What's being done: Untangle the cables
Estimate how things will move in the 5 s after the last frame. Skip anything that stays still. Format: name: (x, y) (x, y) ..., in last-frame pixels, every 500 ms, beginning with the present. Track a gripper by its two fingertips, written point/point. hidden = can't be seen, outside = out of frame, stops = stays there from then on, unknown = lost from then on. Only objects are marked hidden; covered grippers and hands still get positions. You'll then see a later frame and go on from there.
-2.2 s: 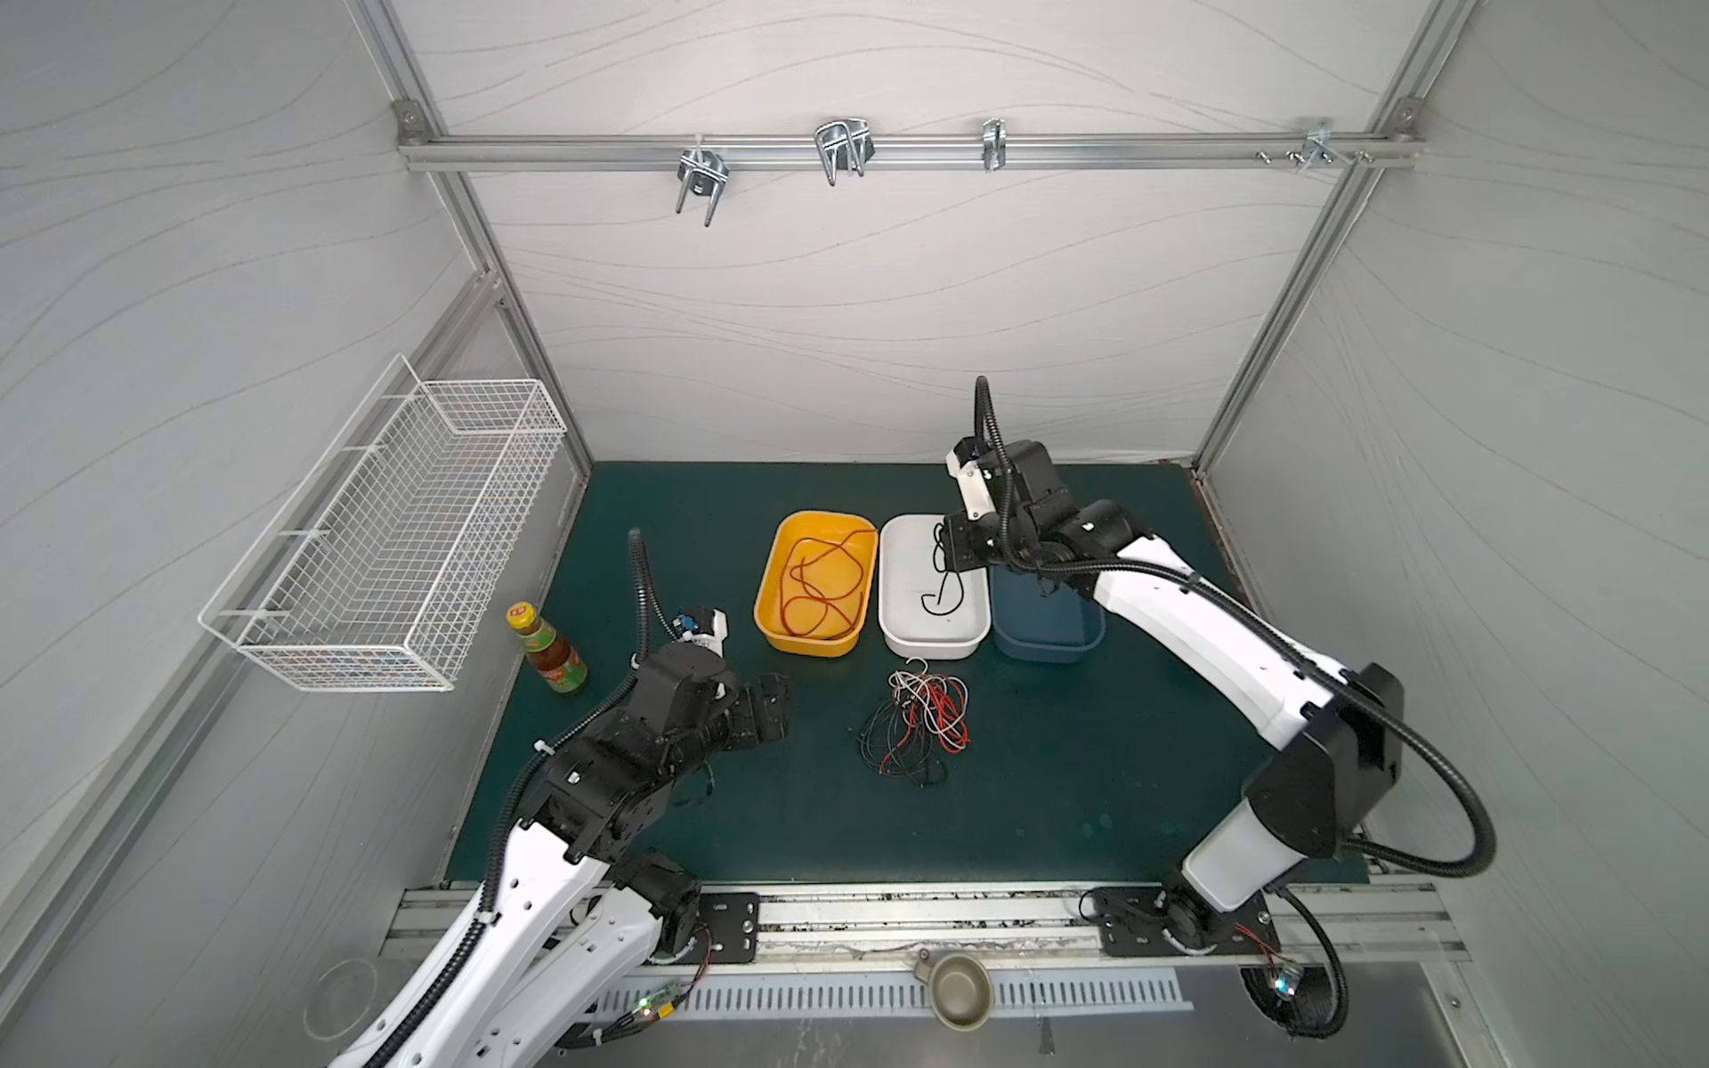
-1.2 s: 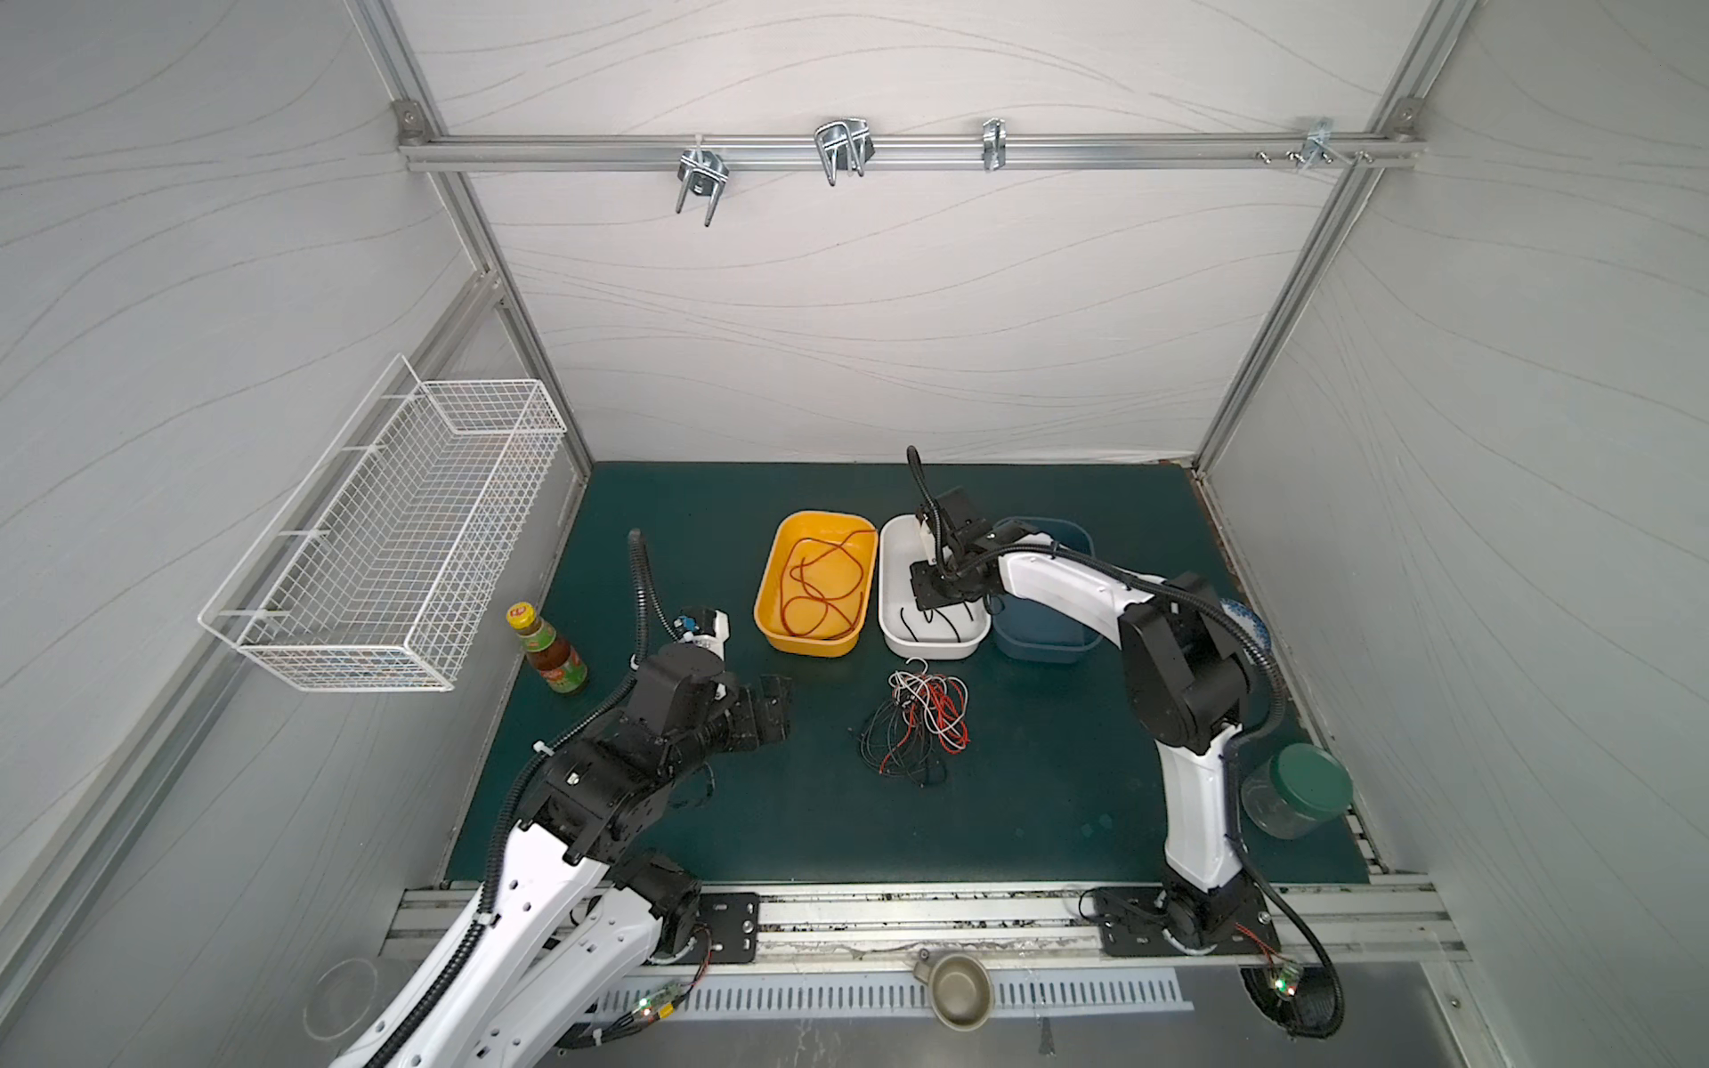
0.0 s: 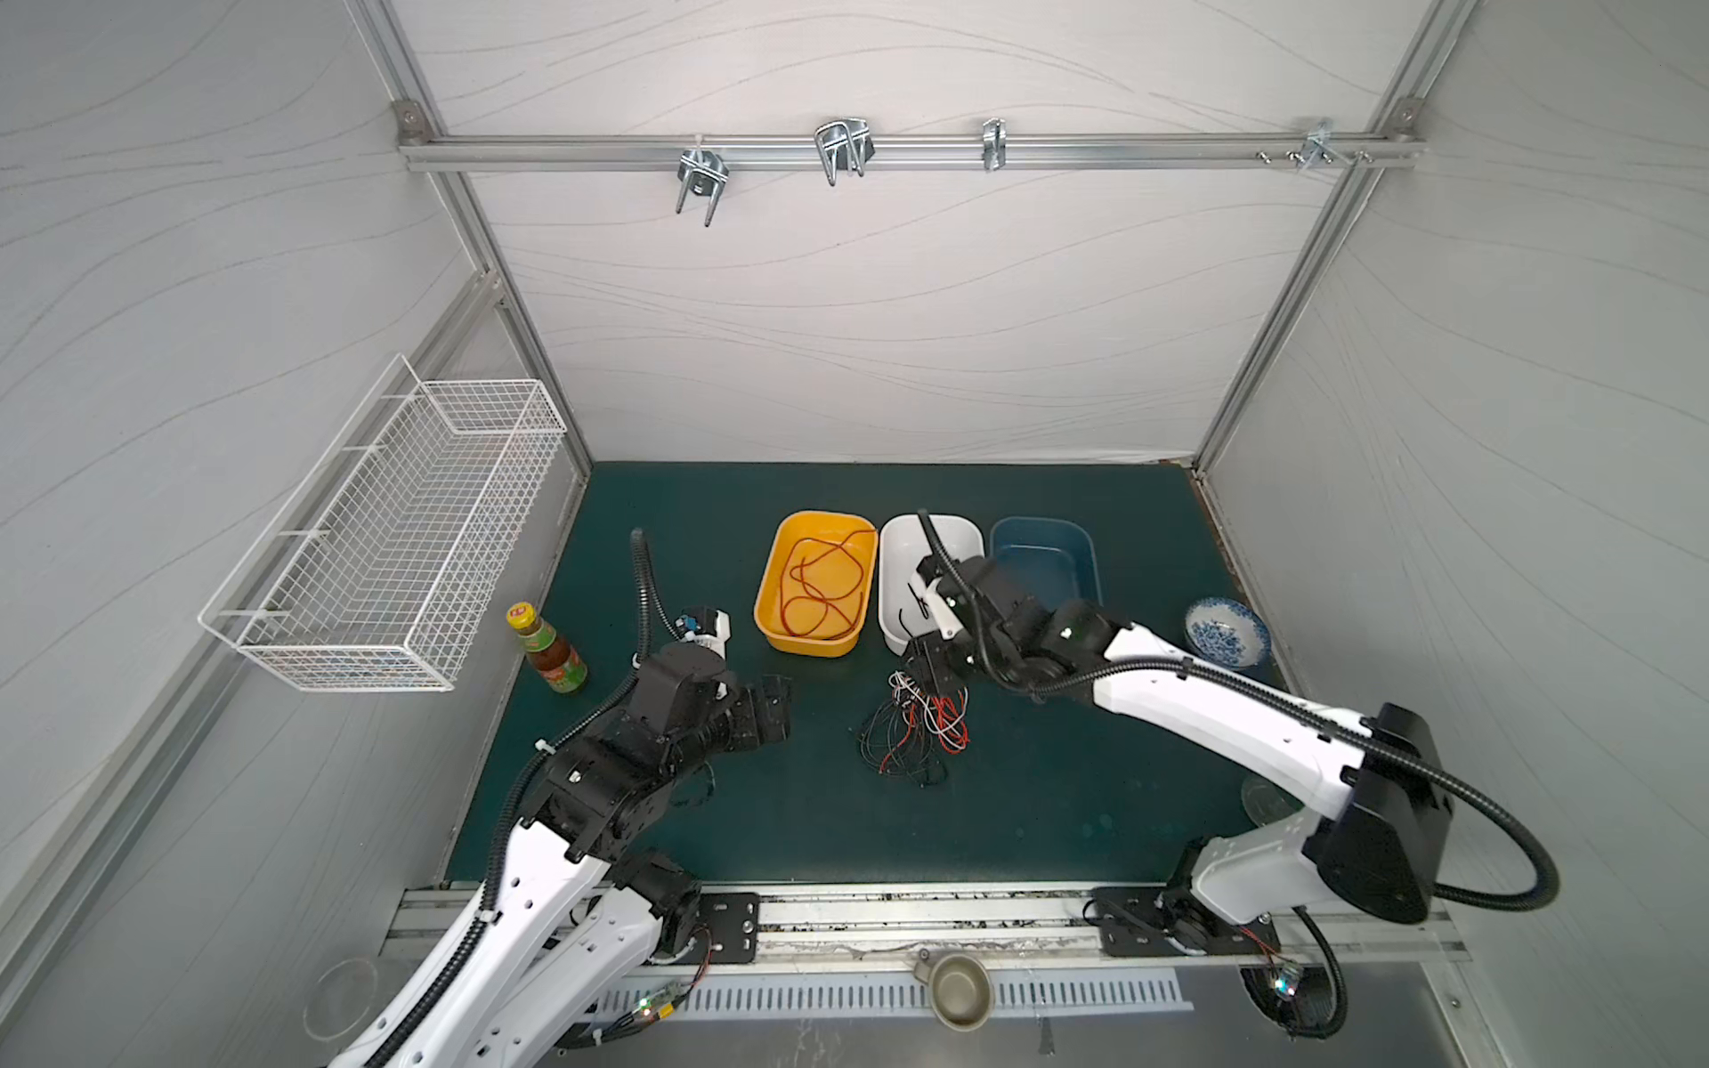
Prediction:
black cable: (900, 732) (900, 732) (900, 732) (900, 732) (900, 732) (900, 732) (920, 724) (959, 713) (948, 646) stops
black cable: (905, 742) (905, 742) (905, 742) (905, 742) (904, 740) (903, 737) (924, 733) (959, 732) (953, 697) (950, 705) (947, 721)
left gripper: (785, 678)/(785, 732) (785, 676)/(785, 729) (785, 676)/(785, 729) (785, 676)/(785, 729) (786, 676)/(786, 729) (788, 676)/(788, 729) (788, 676)/(788, 729) (788, 676)/(788, 729) (790, 676)/(790, 732) (846, 702)/(824, 752) (911, 755)/(864, 800)
right gripper: (905, 649)/(927, 676) (871, 737)/(900, 772) (867, 743)/(892, 777) (871, 748)/(887, 769) (884, 746)/(894, 758) (903, 740)/(911, 748) (944, 723)/(950, 732) (980, 694)/(983, 705) (977, 627)/(977, 635) (962, 643)/(962, 651) (954, 655)/(954, 663)

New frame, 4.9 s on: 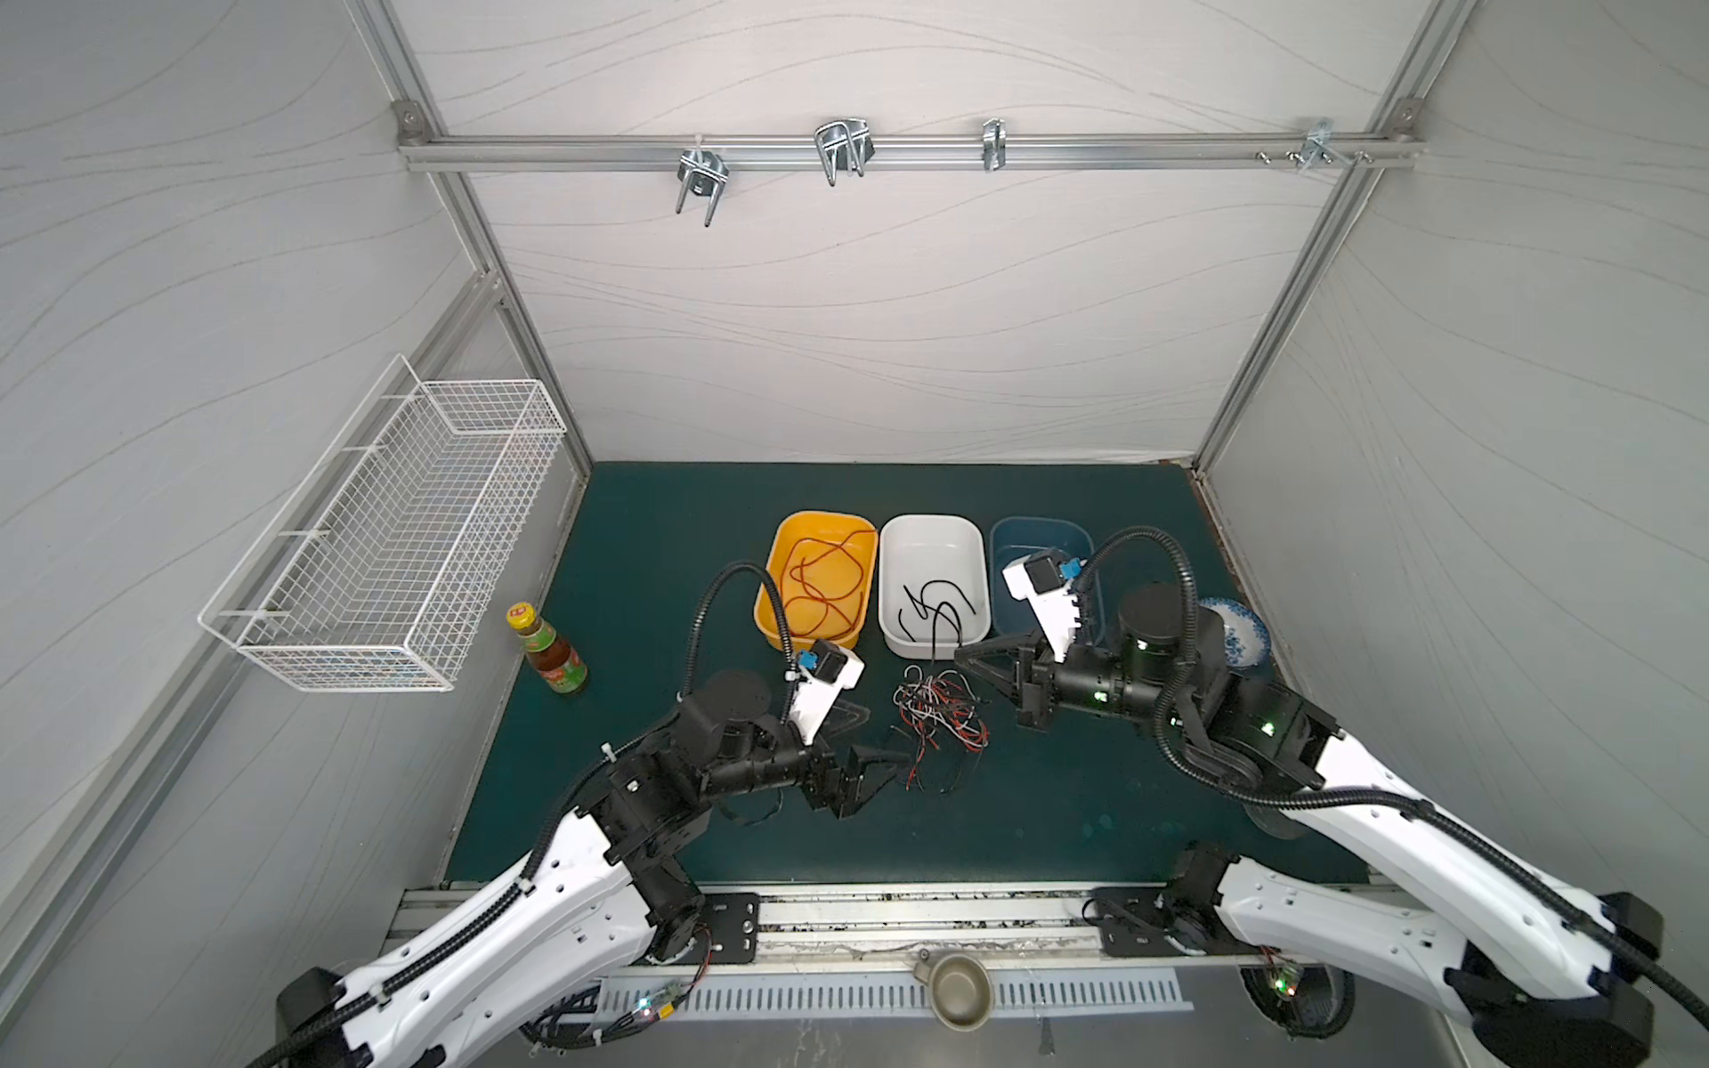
black cable: (940, 651) (935, 662) (932, 662) (932, 661) (930, 659) (905, 684) (887, 646) (868, 627) (892, 625) (911, 603) (922, 590)
black cable: (948, 718) (943, 732) (940, 732) (942, 733) (967, 730) (1049, 694) (1063, 718) (1058, 734) (1047, 732) stops
left gripper: (908, 756)/(860, 804) (924, 753)/(881, 785) (912, 737)/(884, 760) (906, 724)/(896, 734) (903, 711)/(895, 719) (879, 686)/(873, 694) (830, 649)/(828, 657) (806, 633)/(806, 641) (836, 633)/(836, 641) (868, 606)/(868, 614) (890, 604)/(892, 612)
right gripper: (956, 651)/(956, 659) (945, 667)/(945, 676) (940, 670)/(940, 678) (945, 666)/(945, 674) (988, 648)/(988, 656) (1098, 643)/(1098, 651) (1124, 681)/(1124, 689) (1100, 713)/(1100, 721) (1073, 702)/(1073, 710) stops

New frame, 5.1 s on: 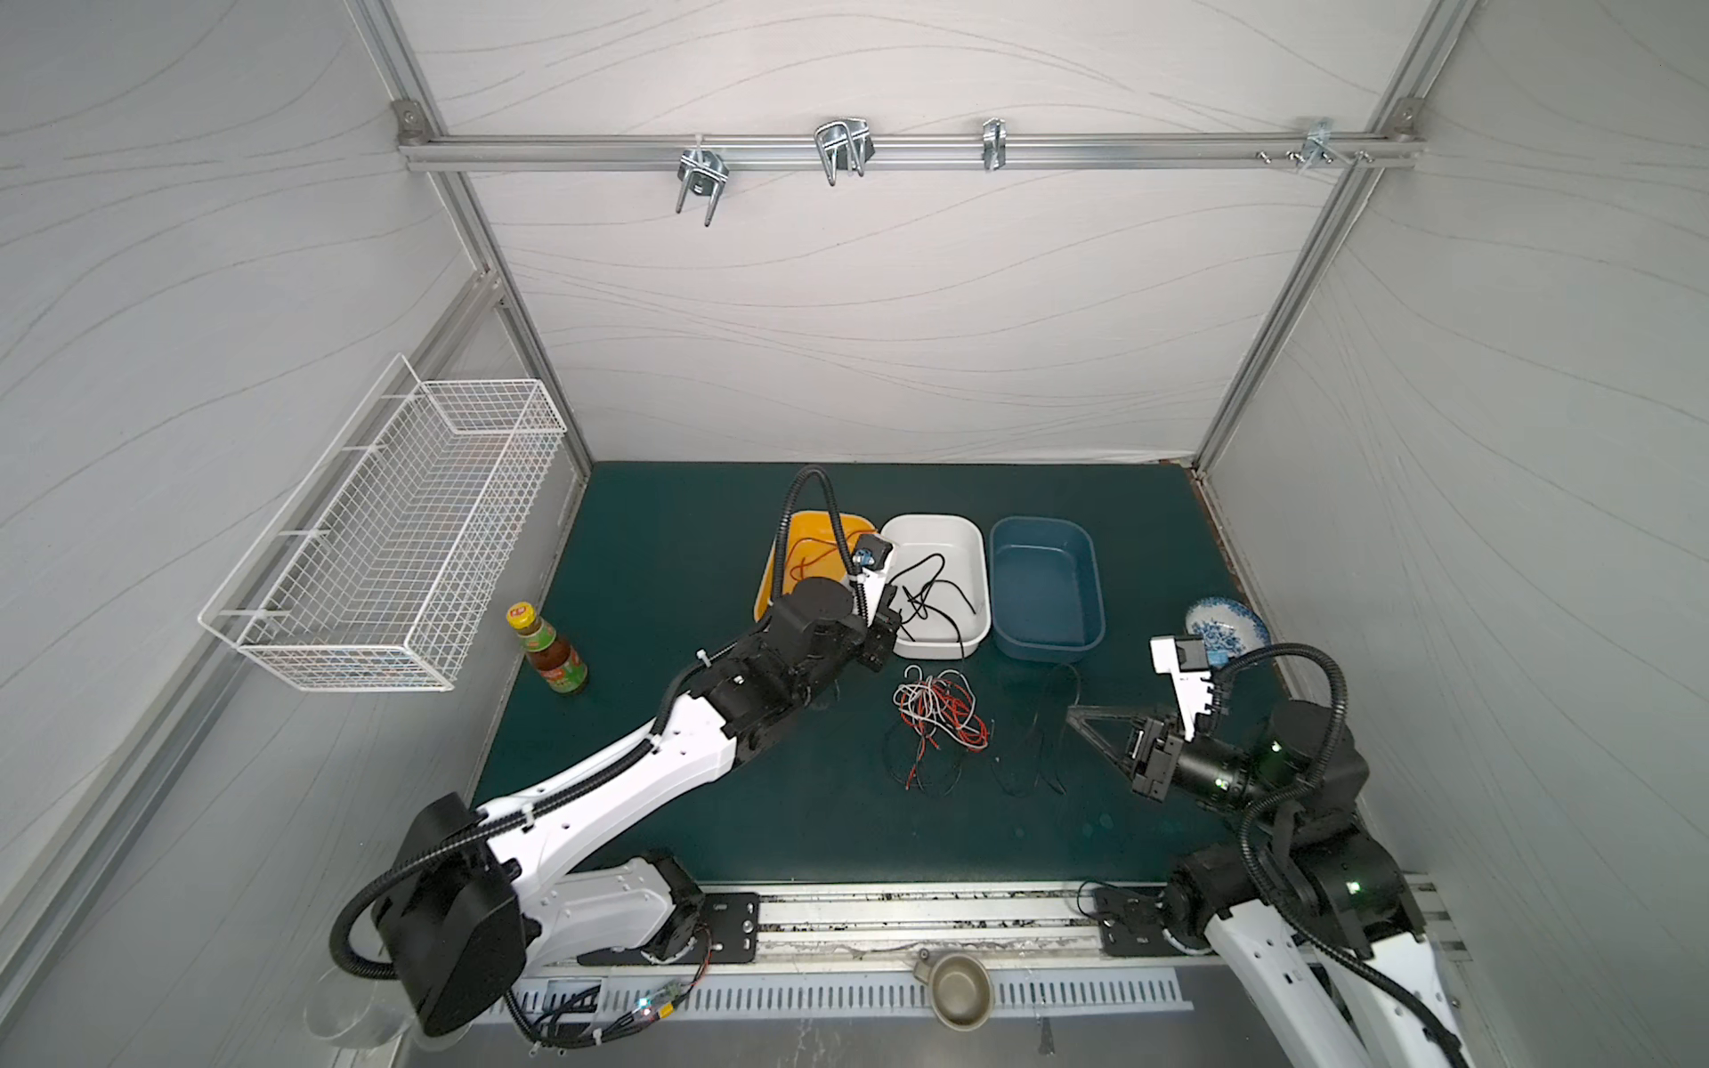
black cable: (1039, 740) (1039, 744) (1039, 751) (1039, 753) (1039, 753) (1039, 753) (1039, 753) (1039, 751) (1041, 733) (1029, 680) (967, 584)
left gripper: (894, 603)/(897, 611) (919, 571)/(921, 579) (930, 574)/(933, 582) (939, 607)/(942, 615) (939, 617)/(949, 625) (933, 606)/(955, 618) (930, 593)/(956, 606) (923, 569)/(947, 591) (894, 551)/(890, 607) (805, 639)/(797, 708) (790, 680)/(781, 748)
right gripper: (1068, 710)/(1068, 718) (1069, 722)/(1069, 730) (1068, 729)/(1068, 737) (1068, 732)/(1068, 740) (1068, 732)/(1068, 740) (1068, 732)/(1068, 740) (1068, 732)/(1068, 740) (1068, 727)/(1068, 735) (1072, 705)/(1072, 713) (1056, 631)/(1056, 639) (988, 525)/(988, 533)

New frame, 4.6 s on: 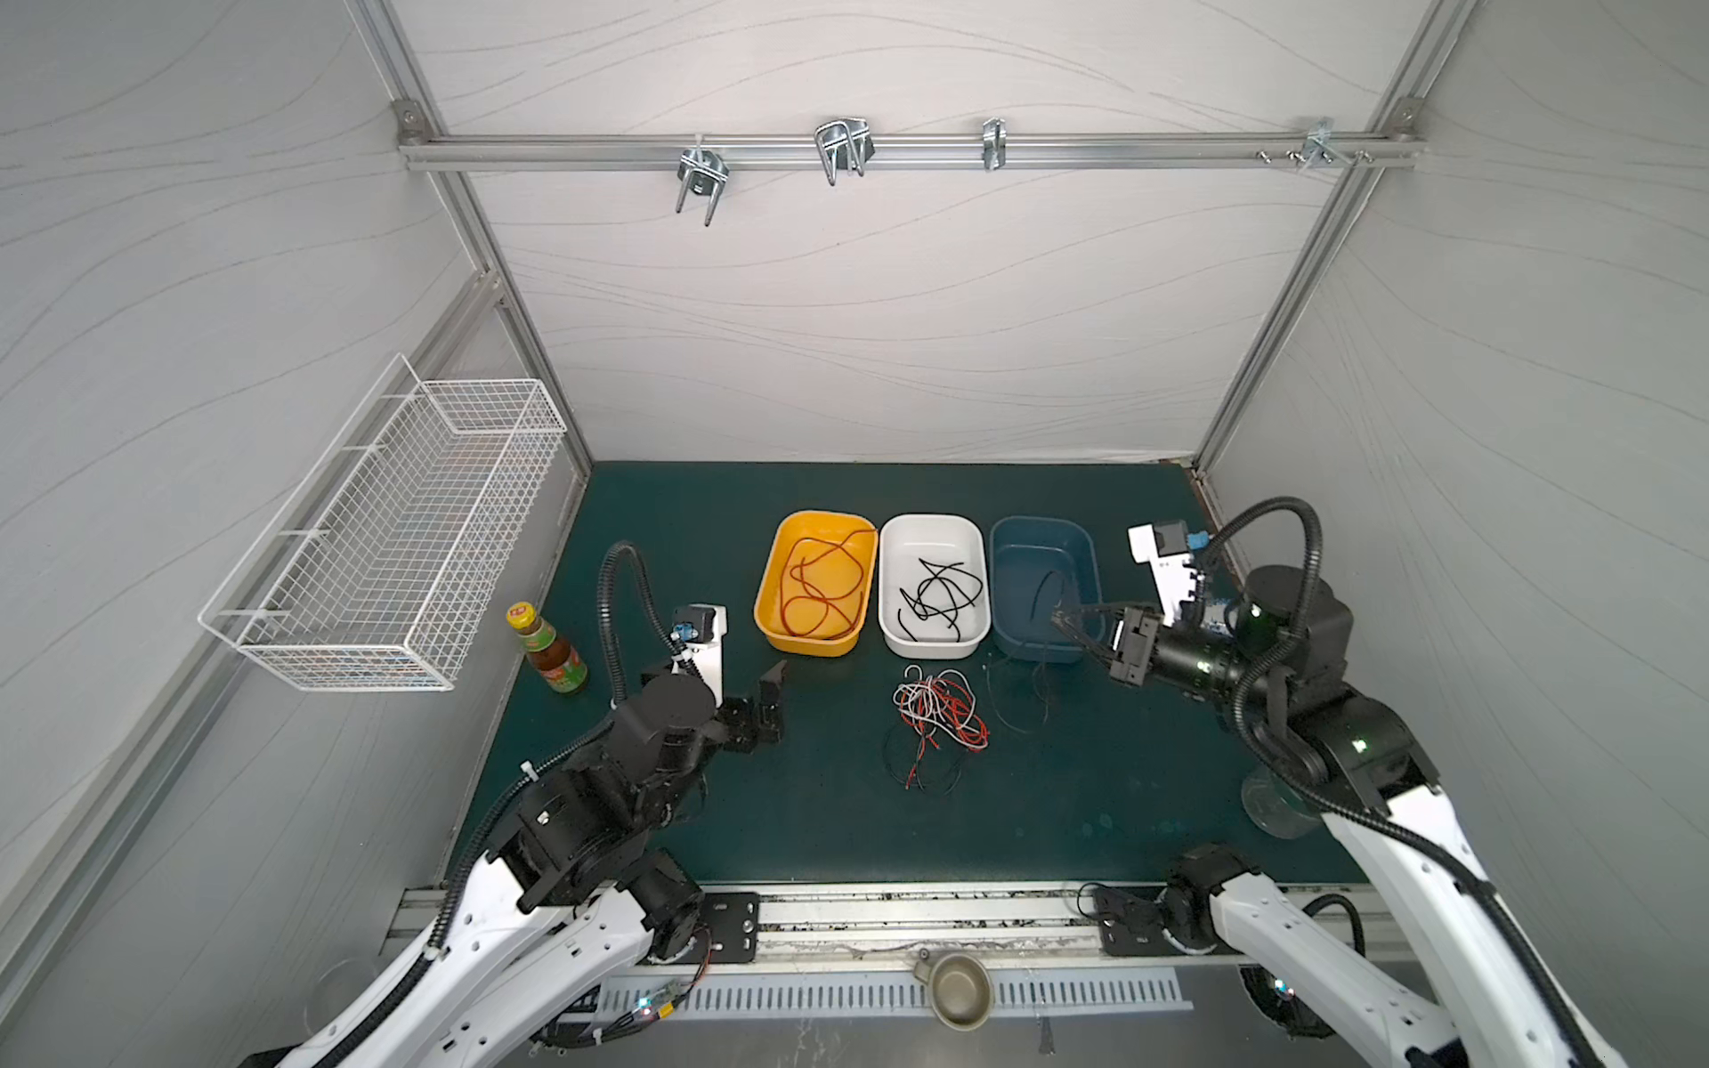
black cable: (1025, 667) (952, 563) (936, 555) (933, 576) (932, 593) stops
left gripper: (785, 662)/(777, 732) (792, 684)/(781, 752) (793, 689)/(782, 756) (793, 689)/(782, 756) (793, 689)/(785, 756) (796, 689)/(785, 756) (797, 691)/(787, 757) (798, 693)/(789, 758) (802, 696)/(793, 759) stops
right gripper: (1052, 614)/(1052, 622) (972, 503)/(972, 511) (951, 493)/(951, 501) (942, 513)/(942, 521) (940, 542)/(943, 550) (937, 571)/(940, 579) (936, 570)/(942, 583) (934, 561)/(943, 580) (932, 578)/(946, 603) (936, 644)/(955, 672) (947, 705)/(965, 738)

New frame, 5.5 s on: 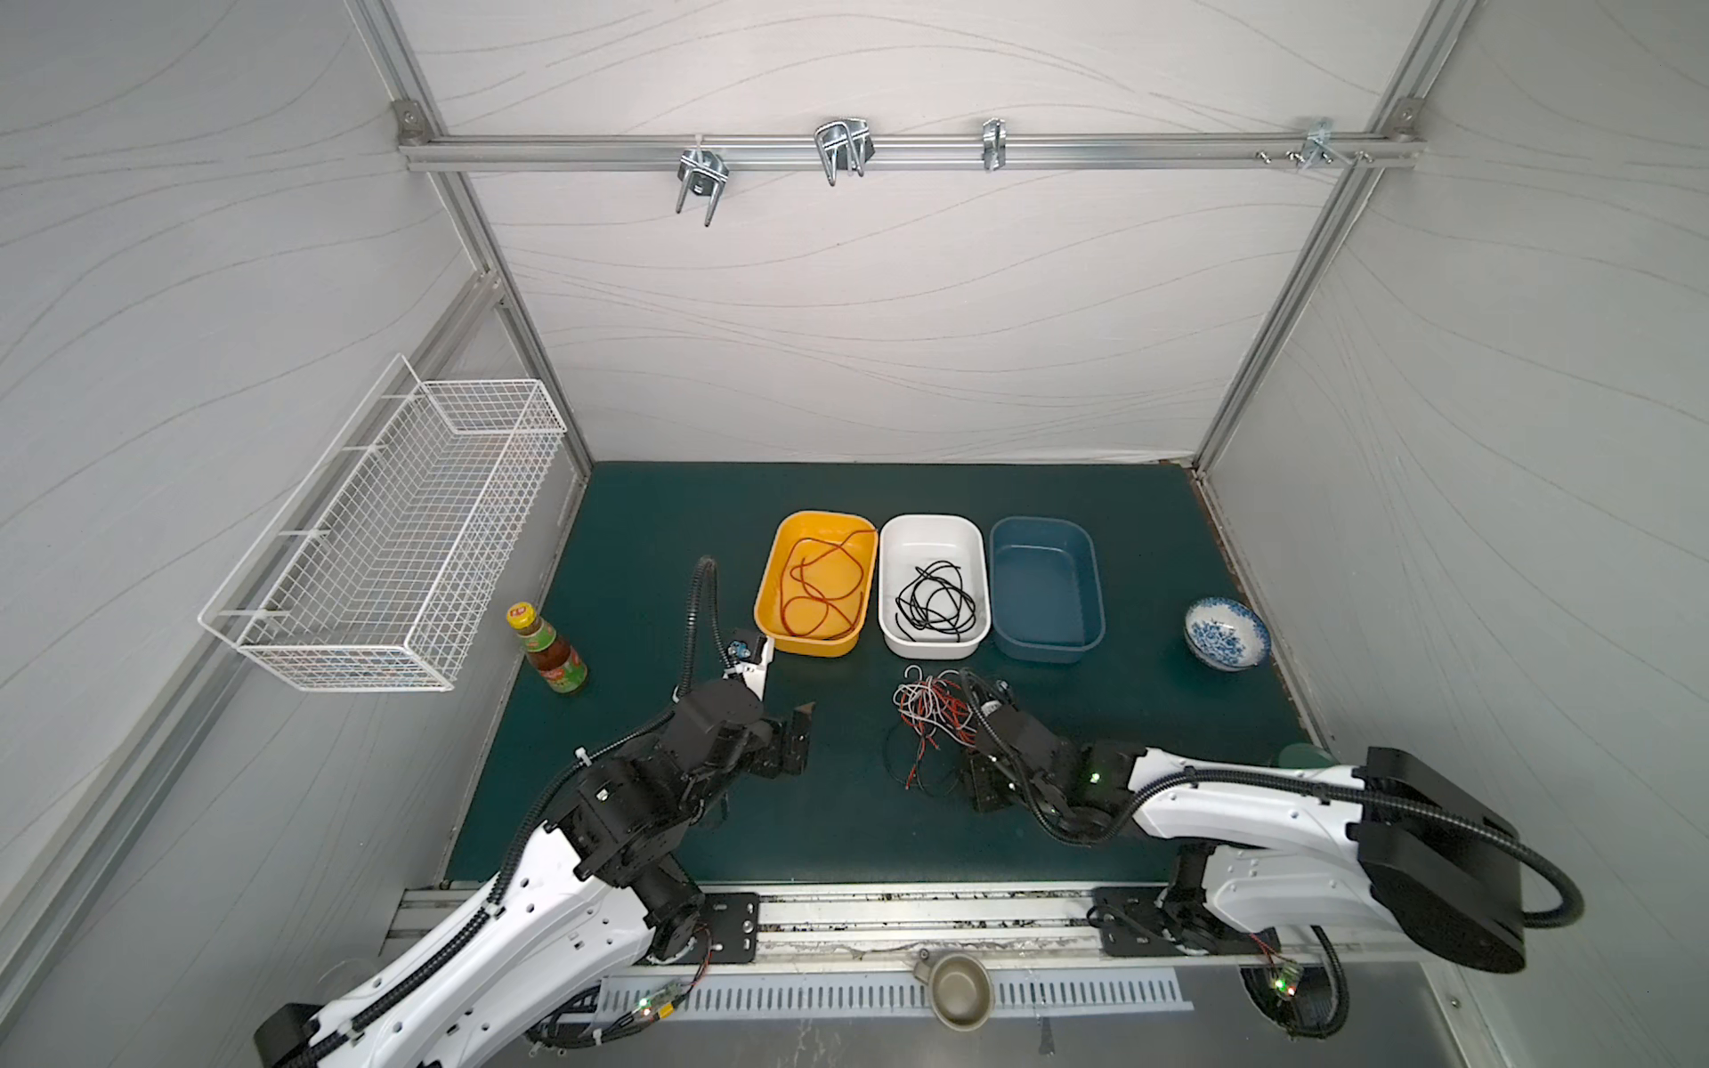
black cable: (921, 750) (921, 750) (921, 750) (921, 750) (921, 750) (921, 750) (924, 756) (935, 774) (933, 774) (929, 778) (925, 791)
red cable: (945, 724) (941, 721) (937, 718) (935, 718) (935, 718) (937, 721) (945, 732) (948, 758) (950, 754) (944, 755) (935, 765)
white cable: (935, 702) (932, 701) (929, 700) (927, 700) (927, 700) (927, 700) (932, 708) (937, 721) (935, 721) (930, 727) (922, 746)
left gripper: (812, 702)/(801, 764) (813, 704)/(803, 765) (815, 705)/(804, 766) (815, 705)/(804, 766) (815, 705)/(804, 766) (815, 705)/(804, 766) (815, 705)/(804, 766) (817, 705)/(806, 766) (832, 718)/(814, 778) (854, 722)/(832, 779) (883, 723)/(864, 774)
right gripper: (959, 766)/(975, 804) (957, 762)/(973, 798) (954, 760)/(970, 795) (944, 771)/(962, 804) (937, 777)/(948, 793) (956, 772)/(961, 782) (972, 740)/(977, 750) (975, 689)/(980, 700) (977, 691)/(982, 701) (976, 716)/(981, 726) (963, 757)/(969, 768)

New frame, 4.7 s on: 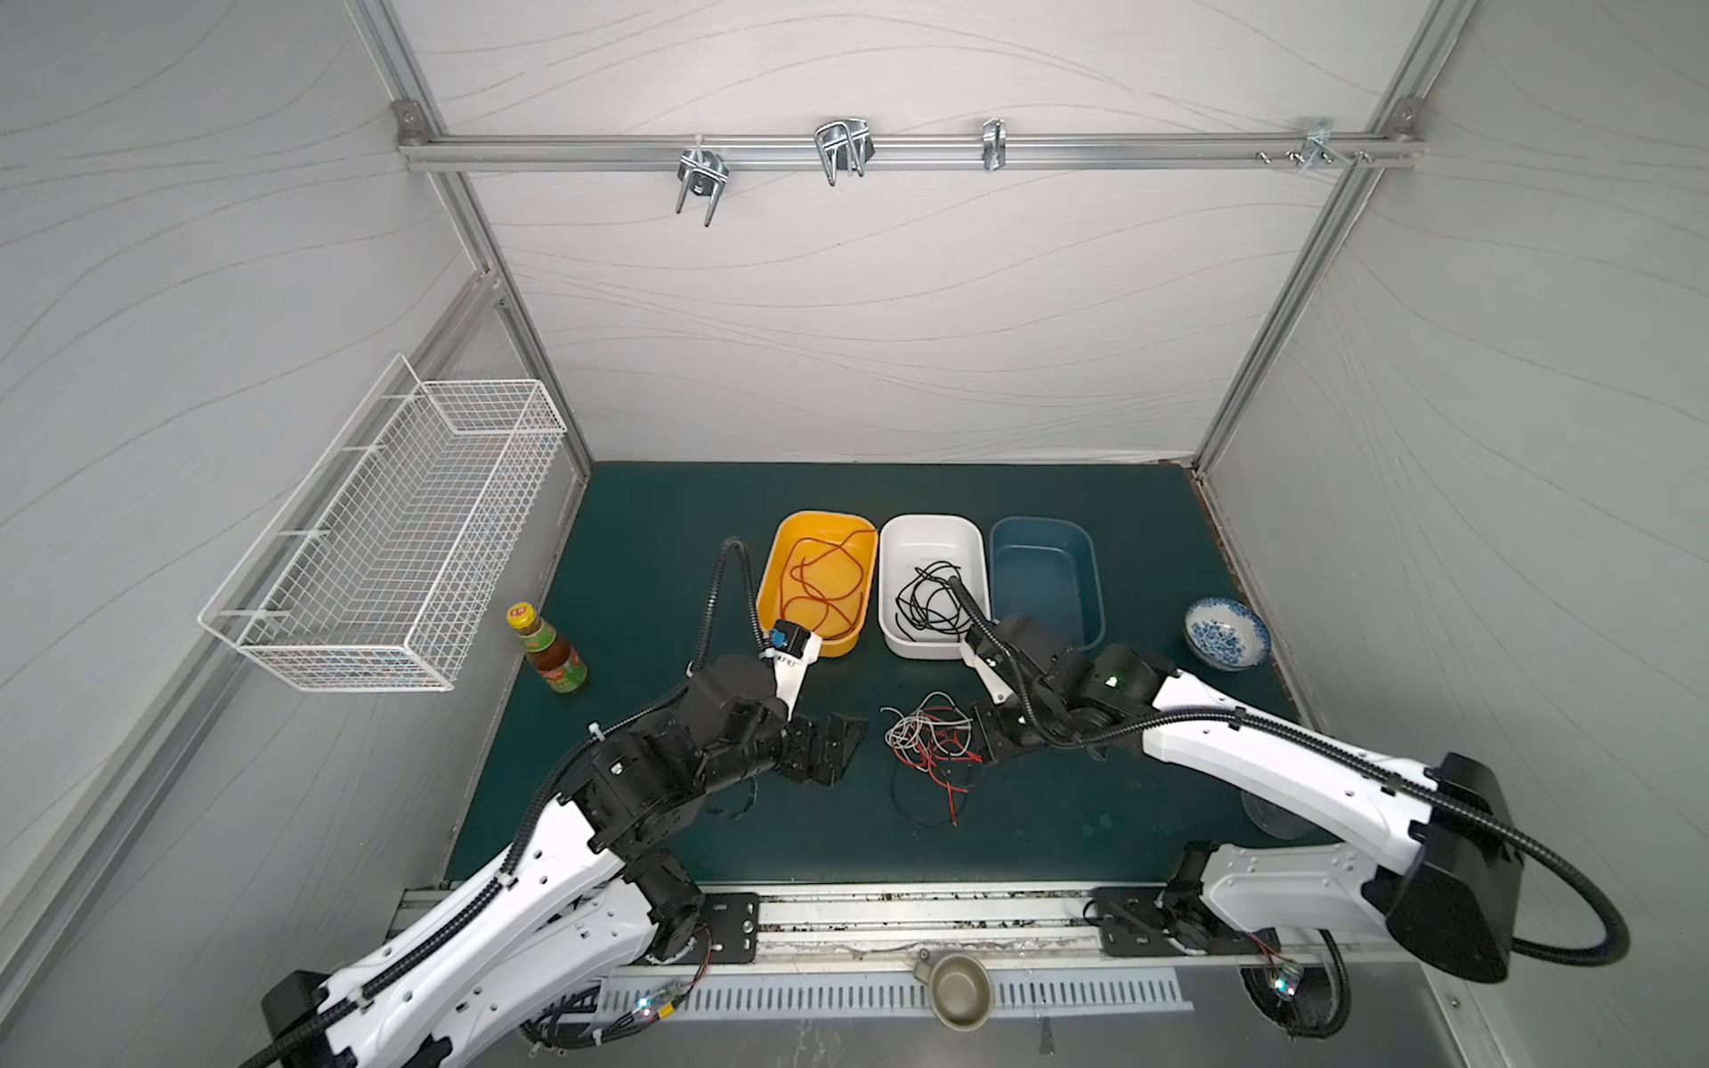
black cable: (927, 780) (924, 798) (924, 805) (924, 812) (926, 818) (927, 820) (927, 819) (926, 811) (925, 759) (935, 683) (946, 608)
white cable: (927, 732) (919, 756) (920, 760) (921, 764) (923, 770) (921, 774) (921, 774) (917, 771) (927, 749) stops
left gripper: (865, 721)/(841, 777) (894, 724)/(879, 772) (899, 742)/(885, 785) (903, 761)/(892, 798) (905, 770)/(896, 796) (903, 774)/(900, 785) (906, 770)/(903, 780) (914, 727)/(911, 738) (936, 640)/(933, 651) (946, 596)/(943, 607) (948, 553)/(945, 564)
right gripper: (975, 732)/(980, 742) (956, 774)/(961, 785) (953, 774)/(957, 785) (951, 774)/(953, 785) (951, 774)/(953, 785) (951, 774)/(953, 785) (951, 774)/(954, 784) (955, 768)/(958, 779) (967, 763)/(969, 774) stops

